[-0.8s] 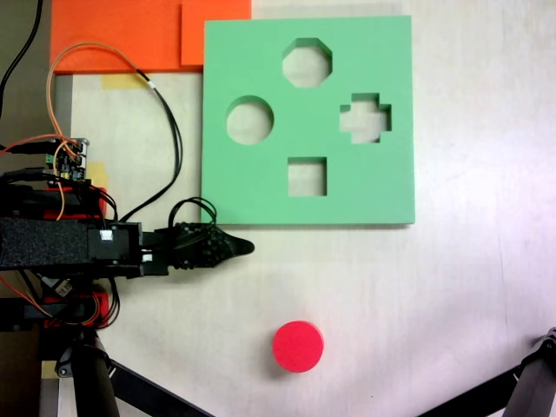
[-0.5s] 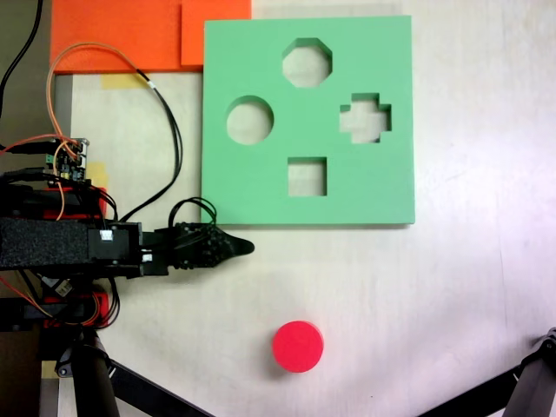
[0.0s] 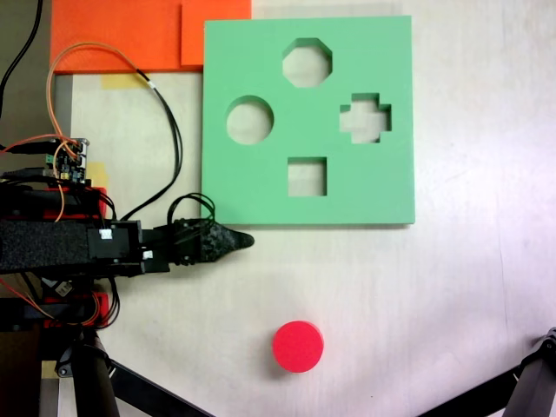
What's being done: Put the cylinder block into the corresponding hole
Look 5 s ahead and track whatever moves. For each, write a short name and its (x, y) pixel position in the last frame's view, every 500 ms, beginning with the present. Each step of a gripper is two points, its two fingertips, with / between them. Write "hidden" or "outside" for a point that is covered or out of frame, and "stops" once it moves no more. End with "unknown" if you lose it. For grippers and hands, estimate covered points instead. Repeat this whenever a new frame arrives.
red cylinder block: (298, 347) (298, 347) (298, 347) (298, 347) (298, 347) (299, 347) (305, 349) (291, 285) (272, 205) (252, 125) (251, 101)
gripper: (251, 236)/(226, 240) (258, 277)/(249, 250) (244, 308)/(253, 260) (234, 354)/(256, 277) (275, 386)/(301, 311) (297, 394)/(322, 331) (310, 383)/(327, 337) (313, 360)/(329, 310) (302, 205)/(287, 158) (279, 124)/(247, 95) (282, 111)/(248, 87)

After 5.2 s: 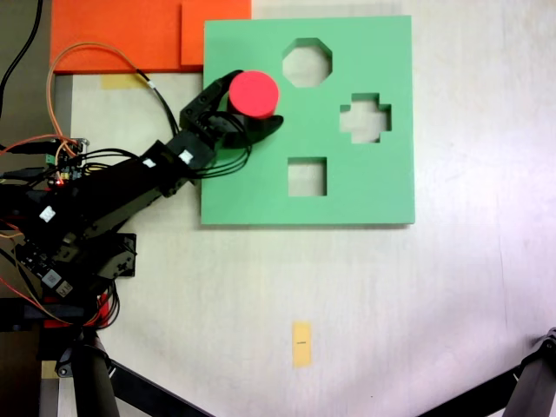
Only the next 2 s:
red cylinder block: (254, 96) (255, 97) (248, 109) (248, 115) (248, 115)
gripper: (285, 105)/(250, 81) (284, 103)/(249, 82) (279, 118)/(242, 97) (275, 147)/(218, 106) (288, 183)/(278, 176)

